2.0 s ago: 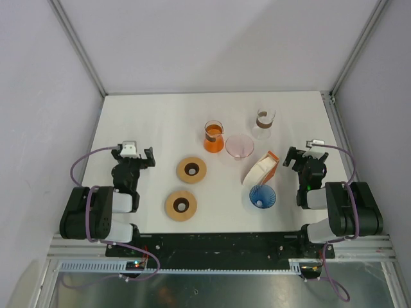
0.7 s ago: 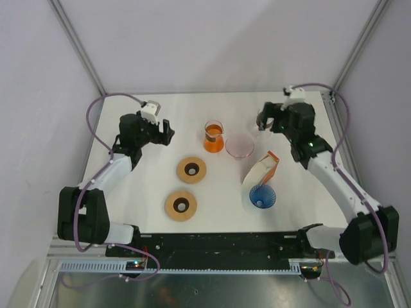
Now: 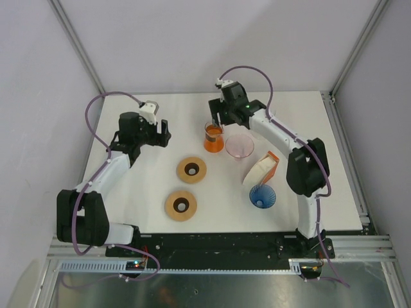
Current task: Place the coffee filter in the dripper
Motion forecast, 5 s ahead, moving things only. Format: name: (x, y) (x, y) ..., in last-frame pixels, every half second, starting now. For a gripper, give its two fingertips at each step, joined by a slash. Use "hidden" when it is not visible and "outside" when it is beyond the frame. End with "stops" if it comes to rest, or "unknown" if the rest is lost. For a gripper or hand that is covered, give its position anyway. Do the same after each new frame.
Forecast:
orange glass carafe: (214, 137) (214, 137) (209, 135) (206, 128) (210, 162) (221, 189) (216, 188) stops
wooden ring holder: (191, 169) (191, 169) (191, 169) (191, 169) (191, 169) (191, 169) (191, 169) (192, 169) (193, 168) (194, 165) (201, 163)
left gripper: (170, 135)/(164, 120) (170, 135)/(164, 120) (171, 137)/(166, 122) (171, 141)/(168, 126) (189, 160)/(193, 143) (191, 167)/(199, 151) (192, 167)/(200, 152) (192, 167)/(200, 153) (191, 166)/(198, 154) (191, 163)/(197, 152) (197, 162)/(204, 150)
right gripper: (216, 126)/(227, 124) (217, 130)/(223, 130) (216, 128)/(219, 130) (215, 122)/(218, 124) (221, 156)/(225, 159) (226, 181)/(230, 183) (220, 180)/(226, 184) (221, 177)/(229, 179) (228, 173)/(236, 172) (233, 170)/(243, 165) (238, 167)/(249, 163)

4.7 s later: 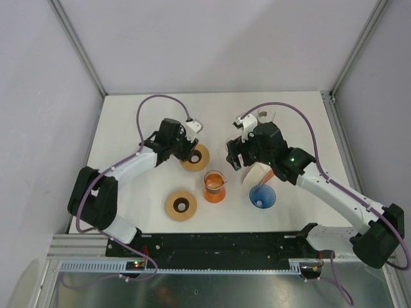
wooden ring holder: (195, 157) (205, 168) (215, 177) (215, 177) (214, 173) (212, 167) (214, 165) (217, 157) (215, 159) (213, 163) (211, 159)
left gripper: (191, 157)/(196, 145) (202, 165)/(210, 154) (211, 173)/(222, 162) (211, 172)/(223, 161) (211, 169)/(222, 158) (208, 162)/(218, 152) (208, 160)/(218, 149) (204, 157)/(214, 139) (195, 144)/(195, 124) (196, 145)/(190, 129) (207, 156)/(203, 150)
right gripper: (234, 169)/(244, 165) (241, 165)/(252, 162) (246, 162)/(258, 160) (241, 162)/(252, 162) (226, 166)/(241, 168) (223, 167)/(230, 167) (220, 165)/(225, 165) (223, 159)/(227, 162) (220, 162)/(223, 165) (217, 167)/(220, 170) (215, 164)/(218, 167)

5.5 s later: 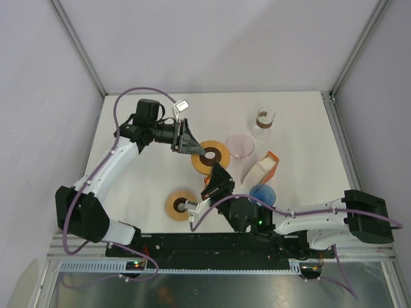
wooden ring holder: (210, 157) (214, 154) (215, 153) (216, 158) (217, 163) (217, 166) (216, 169) (214, 175) stops
left gripper: (205, 154)/(203, 150) (201, 151)/(198, 146) (204, 155)/(201, 151) (205, 160)/(202, 155) (206, 164)/(203, 160) (206, 166)/(204, 162) (203, 163)/(201, 158) (198, 154)/(195, 149) (199, 156)/(196, 150) (202, 161)/(198, 154) (201, 160)/(193, 144)
right gripper: (215, 162)/(218, 165) (219, 159)/(222, 162) (218, 158)/(221, 162) (222, 156)/(227, 159) (226, 154)/(233, 157) (225, 156)/(231, 158) (219, 160)/(224, 162) (217, 165)/(221, 166) (217, 168)/(221, 169) (218, 168)/(225, 169) (227, 154)/(238, 159)

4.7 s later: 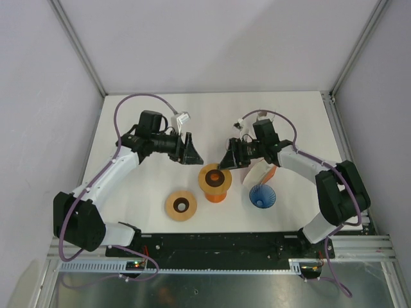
blue ribbed dripper: (263, 196) (263, 196) (263, 196) (263, 196) (254, 194) (253, 188) (236, 163) (214, 167) stops
left gripper: (204, 163)/(198, 155) (198, 157)/(189, 133) (197, 157)/(188, 132) (197, 157)/(188, 132) (197, 157)/(187, 132) (197, 157)/(187, 132) (197, 149)/(186, 124) (207, 160)/(197, 134) (207, 160)/(201, 140) (207, 159)/(203, 154) (208, 159)/(204, 155)
right gripper: (218, 168)/(226, 169) (236, 141)/(248, 151) (267, 188)/(276, 190) (268, 197)/(273, 201) (263, 195)/(267, 198) (263, 188)/(267, 191) (247, 160)/(251, 164) (223, 162)/(228, 164) stops

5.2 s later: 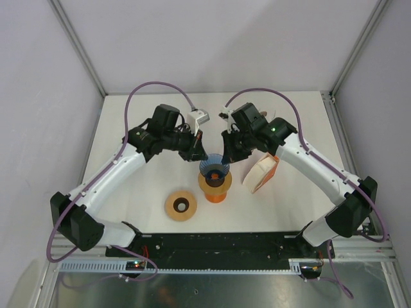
left gripper: (208, 158)/(205, 155) (208, 158)/(205, 155) (207, 159)/(204, 155) (207, 161)/(204, 156) (207, 161)/(205, 155) (207, 162)/(208, 151) (211, 160)/(211, 139) (209, 156)/(208, 133) (198, 145)/(194, 121) (194, 141)/(189, 117) (193, 141)/(187, 117)
right gripper: (222, 163)/(227, 164) (222, 162)/(227, 163) (222, 163)/(227, 164) (222, 164)/(227, 167) (222, 165)/(228, 169) (221, 164)/(228, 169) (218, 162)/(227, 168) (224, 155)/(234, 160) (257, 131)/(270, 135) (267, 119)/(278, 122) (269, 113)/(275, 116)

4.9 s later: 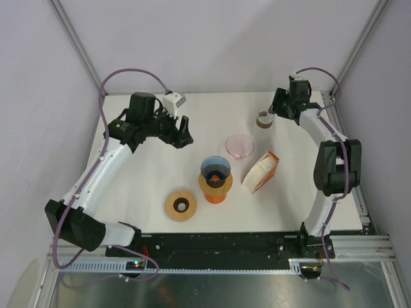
orange glass carafe: (215, 189) (215, 189) (215, 189) (215, 189) (215, 189) (215, 189) (215, 189) (213, 187) (212, 186) (207, 180) (200, 173)
wooden ring holder: (216, 181) (216, 181) (216, 181) (216, 181) (216, 181) (216, 181) (216, 181) (213, 179) (212, 177) (206, 171) (199, 164)
blue ribbed dripper: (216, 170) (216, 170) (216, 170) (216, 170) (216, 170) (216, 170) (216, 170) (213, 168) (211, 166) (205, 160) (198, 153)
clear carafe with brown band: (264, 124) (260, 119) (252, 110) (253, 95) (267, 157) (255, 197) (243, 208) (230, 205) (229, 202) (223, 196) (218, 188)
left gripper: (193, 141)/(187, 117) (192, 142)/(186, 117) (192, 142)/(186, 117) (191, 144)/(186, 119) (191, 145)/(186, 120) (191, 154)/(185, 129) (190, 157)/(184, 131) (189, 157)/(184, 132) (189, 157)/(184, 131) (187, 155)/(183, 130) (179, 148)/(175, 124)
right gripper: (269, 112)/(277, 116) (265, 111)/(269, 113) (258, 105)/(262, 107) (262, 94)/(266, 98) (275, 150)/(280, 156) (261, 187)/(266, 193) (249, 200)/(253, 204) (236, 196)/(241, 201) (235, 193)/(239, 199) (229, 187)/(233, 192) (223, 178)/(227, 184)

